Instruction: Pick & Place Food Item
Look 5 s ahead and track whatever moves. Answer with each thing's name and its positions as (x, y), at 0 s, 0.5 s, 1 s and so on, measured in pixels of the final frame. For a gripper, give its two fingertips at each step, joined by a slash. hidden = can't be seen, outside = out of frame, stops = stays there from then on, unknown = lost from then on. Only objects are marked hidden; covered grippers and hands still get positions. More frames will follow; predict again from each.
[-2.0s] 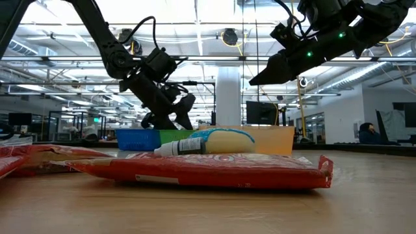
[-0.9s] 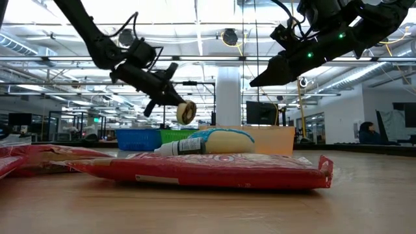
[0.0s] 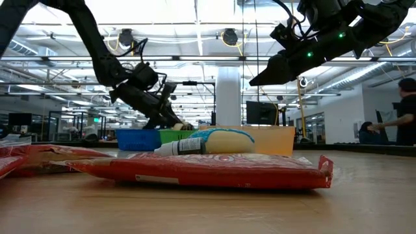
white frosted donut: hidden hidden hidden hidden hidden hidden hidden hidden hidden (209, 92) (209, 80)
robot's left gripper: (183, 127)/(183, 127) (178, 133)/(181, 130) (173, 134)/(180, 126) (175, 129)/(181, 121) (175, 104)/(181, 96) (144, 88)/(152, 83) (154, 92)/(161, 88) (161, 98)/(169, 94) (164, 102)/(172, 99) (184, 86)/(190, 78) (201, 64)/(205, 52)
robot's right gripper: (252, 81)/(256, 79) (253, 81)/(256, 80) (253, 81)/(256, 80) (253, 81)/(256, 80) (253, 81)/(256, 80) (243, 78)/(243, 80) (228, 123)/(229, 125) (226, 143)/(234, 147) (227, 142)/(229, 144) (219, 90)/(219, 90) (219, 72)/(220, 72)

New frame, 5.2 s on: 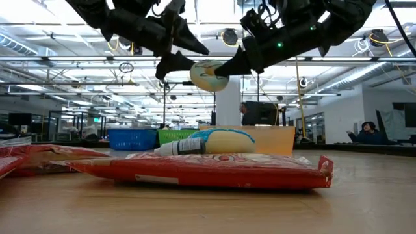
white frosted donut: (209, 75) (206, 73) (200, 85) (191, 108) (183, 126) stops
robot's left gripper: (203, 68)/(208, 53) (203, 75)/(209, 65) (197, 71)/(197, 71) (181, 98)/(181, 97) (182, 122)/(183, 121) (177, 126)/(186, 121) (179, 127)/(191, 119) (173, 106)/(185, 97) (195, 67)/(202, 52) (198, 54)/(206, 36) (196, 54)/(205, 36)
robot's right gripper: (219, 71)/(219, 71) (218, 69)/(219, 69) (226, 85)/(230, 85) (231, 85)/(235, 85) (231, 86)/(235, 86) (231, 86)/(235, 86) (232, 87)/(236, 87) (232, 88)/(237, 88) (231, 68)/(231, 74) (235, 96)/(238, 108) (229, 139)/(233, 153)

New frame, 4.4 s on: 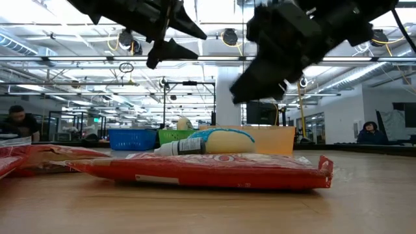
blue frosted donut: (221, 142) (222, 143) (223, 143) (220, 89) (218, 58) (215, 49) (206, 52) (193, 61) (183, 87) (174, 113) (178, 117)
robot's left gripper: (198, 56)/(205, 38) (197, 53)/(205, 35) (195, 55)/(204, 39) (195, 55)/(204, 38) (198, 50)/(206, 28) (211, 57)/(218, 34) (213, 47)/(214, 44) (196, 57)/(197, 55) (171, 87)/(171, 87) (178, 111)/(178, 111) (183, 114)/(183, 115)
robot's right gripper: (233, 88)/(235, 98) (228, 135)/(233, 147) (230, 143)/(232, 150) (223, 65)/(223, 66) (228, 55)/(229, 55) (223, 39)/(223, 39) (223, 40)/(224, 40) (223, 44)/(225, 44) (221, 66)/(223, 65) (220, 62)/(220, 64) (222, 69)/(222, 70)

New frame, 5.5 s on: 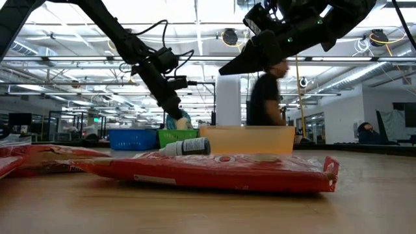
blue frosted donut: (178, 121) (176, 123) (173, 127) stops
robot's left gripper: (183, 120)/(183, 120) (179, 123)/(179, 124) (179, 128)/(179, 128) (179, 131)/(180, 133) (176, 120)/(180, 124) (182, 106)/(185, 109) (172, 117)/(176, 122) (177, 130)/(179, 133) (178, 125)/(179, 126) (177, 122)/(178, 124) (176, 101)/(177, 102)

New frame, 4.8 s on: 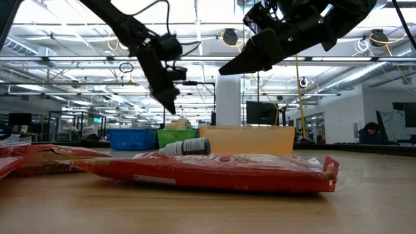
robot's left gripper: (174, 113)/(175, 114) (176, 95)/(178, 95) (169, 126)/(179, 124) (173, 128)/(181, 127) (181, 124)/(181, 124) (179, 118)/(179, 118) (180, 114)/(180, 114) (180, 125)/(180, 126) (181, 122)/(181, 129) (181, 117)/(182, 127) (178, 116)/(179, 124)

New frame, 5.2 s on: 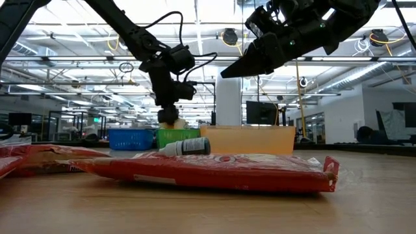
robot's left gripper: (175, 117)/(175, 126) (175, 117)/(173, 126) (180, 116)/(178, 126) (185, 114)/(182, 124) (190, 125)/(188, 133) (186, 124)/(184, 132) (188, 103)/(187, 109) (188, 59)/(188, 52) (191, 29)/(190, 19) (184, 26)/(183, 15) (185, 26)/(183, 15)
robot's right gripper: (224, 73)/(224, 74) (224, 73)/(224, 74) (224, 73)/(224, 73) (224, 73)/(224, 73) (224, 73)/(224, 73) (224, 73)/(224, 73) (223, 71)/(223, 72) (225, 72)/(223, 74) (195, 113)/(194, 114) (174, 129)/(176, 128) (170, 118)/(174, 116)

